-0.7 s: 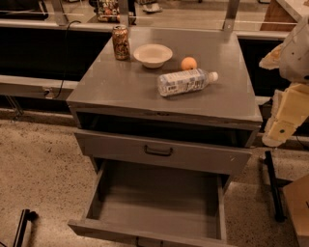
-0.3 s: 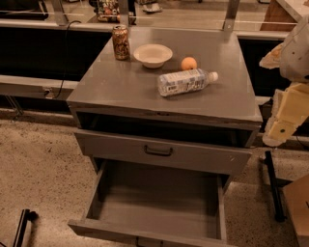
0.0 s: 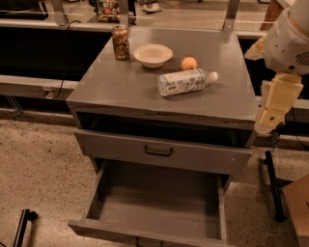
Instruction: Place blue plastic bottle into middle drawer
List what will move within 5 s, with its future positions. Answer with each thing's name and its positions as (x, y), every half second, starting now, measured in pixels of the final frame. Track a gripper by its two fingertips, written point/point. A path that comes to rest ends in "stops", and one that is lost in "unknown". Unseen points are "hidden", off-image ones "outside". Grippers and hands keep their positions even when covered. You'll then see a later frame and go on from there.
clear plastic bottle with blue label: (186, 82) (186, 82) (186, 82) (186, 82) (186, 82) (186, 83) (191, 86) (196, 94) (192, 109) (188, 110) (180, 125)
robot gripper with yellow fingers: (262, 131)/(246, 56) (231, 111)/(205, 53) (207, 102)/(179, 55) (194, 100)/(167, 60) (188, 100)/(168, 70) (181, 98)/(171, 77) (183, 96)/(176, 78) (183, 102)/(178, 83) (174, 115)/(172, 95) (173, 116)/(172, 96) (165, 131)/(167, 112)

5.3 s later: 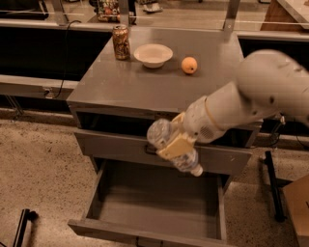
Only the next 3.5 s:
clear plastic bottle with blue label: (174, 147) (171, 161) (173, 184) (175, 199) (178, 211) (179, 220) (177, 224) (174, 227)
robot gripper with yellow fingers: (159, 154)/(162, 135) (158, 168)/(160, 149) (161, 192)/(162, 174) (163, 208)/(164, 190) (167, 220)/(166, 202) (168, 228)/(169, 207) (168, 232)/(175, 198) (171, 241)/(178, 196)

